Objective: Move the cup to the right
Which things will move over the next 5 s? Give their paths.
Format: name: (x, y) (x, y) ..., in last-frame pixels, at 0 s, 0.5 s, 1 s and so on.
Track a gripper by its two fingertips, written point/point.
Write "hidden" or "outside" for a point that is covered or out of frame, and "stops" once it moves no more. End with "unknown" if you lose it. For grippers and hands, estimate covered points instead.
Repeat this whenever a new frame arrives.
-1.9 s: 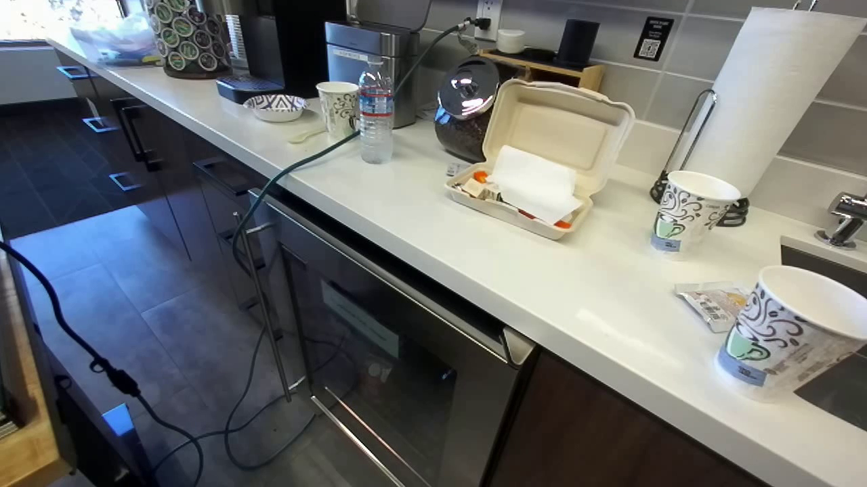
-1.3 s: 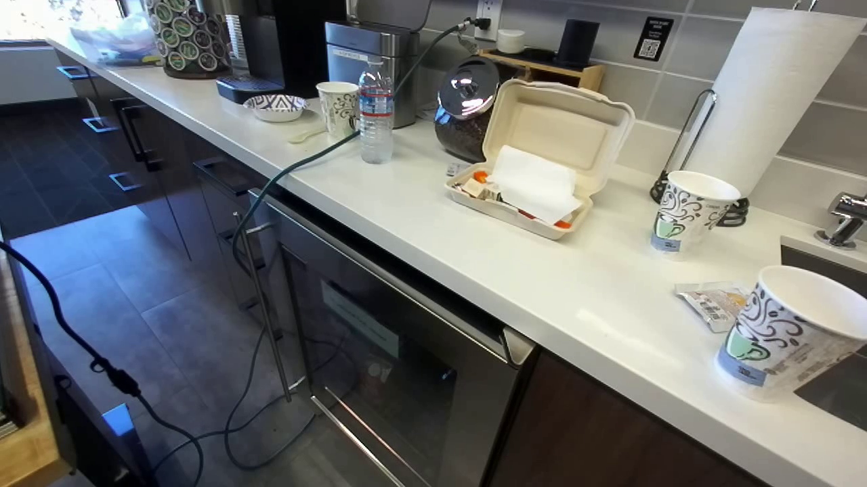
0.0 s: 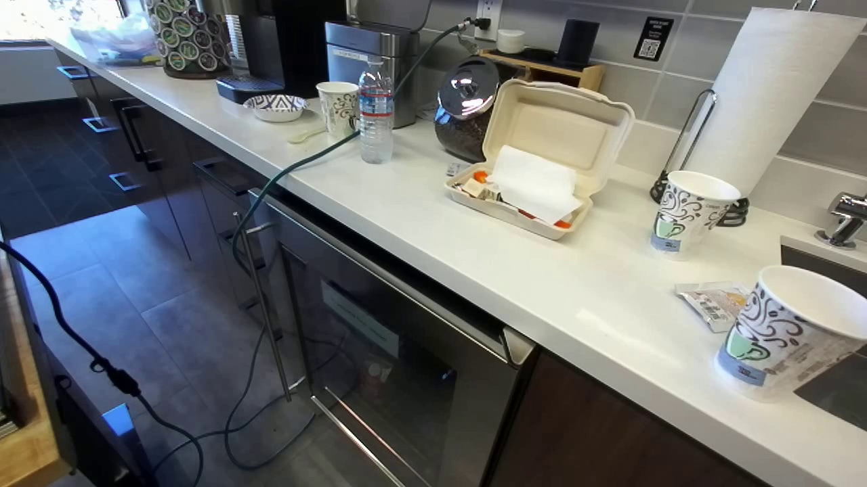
gripper: outside outside outside (182, 1)/outside (198, 30)/(224, 26) (227, 45)/(258, 41) (235, 53)/(264, 47) (263, 79)/(289, 70) (288, 80)/(316, 71) (305, 91)/(331, 83) (321, 98)/(333, 94)

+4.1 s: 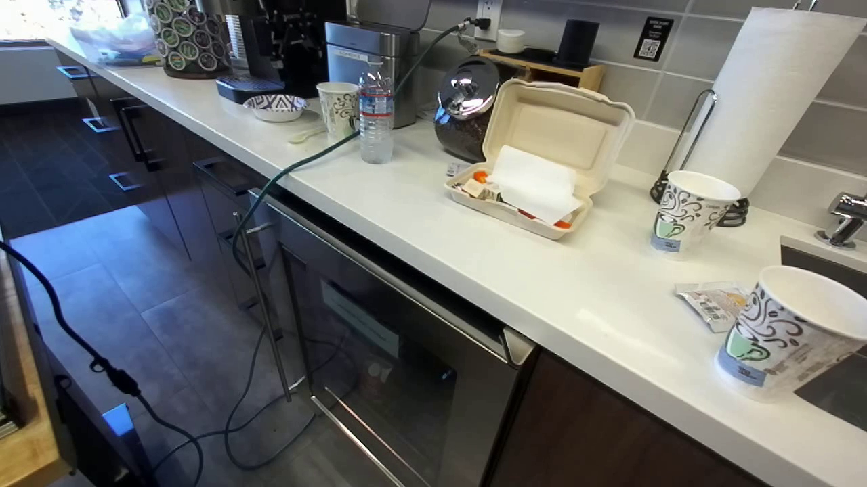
patterned paper cup: (340, 111) (340, 110) (341, 110) (341, 105) (339, 45) (372, 2) (424, 26) (425, 70) (428, 132) (433, 165) (438, 175)
gripper: (290, 81)/(319, 72) (307, 92)/(333, 85) (323, 97)/(333, 94) (329, 91)/(330, 91) (321, 19)/(323, 18) outside outside (400, 42)/(402, 42) (405, 96)/(407, 96) (404, 143)/(406, 144) (417, 143)/(420, 144)

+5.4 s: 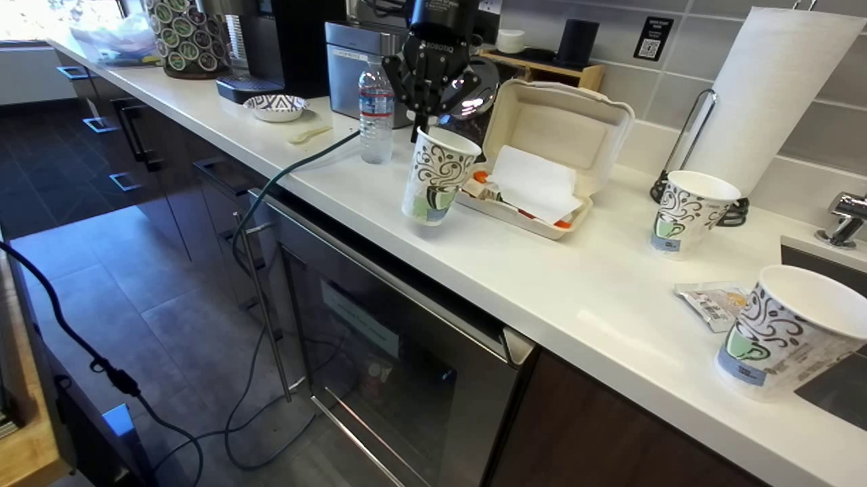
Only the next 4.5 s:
patterned paper cup: (439, 176) (483, 180) (519, 192) (511, 199) (495, 206) (481, 212) (477, 207) (480, 203) stops
gripper: (418, 144)/(421, 144) (461, 153)/(463, 153) (496, 171)/(498, 171) (504, 181)/(507, 180) (477, 192)/(479, 192) (456, 184)/(458, 184) (453, 181)/(456, 181) (457, 176)/(460, 176) (456, 170)/(483, 170) (447, 145)/(512, 143)

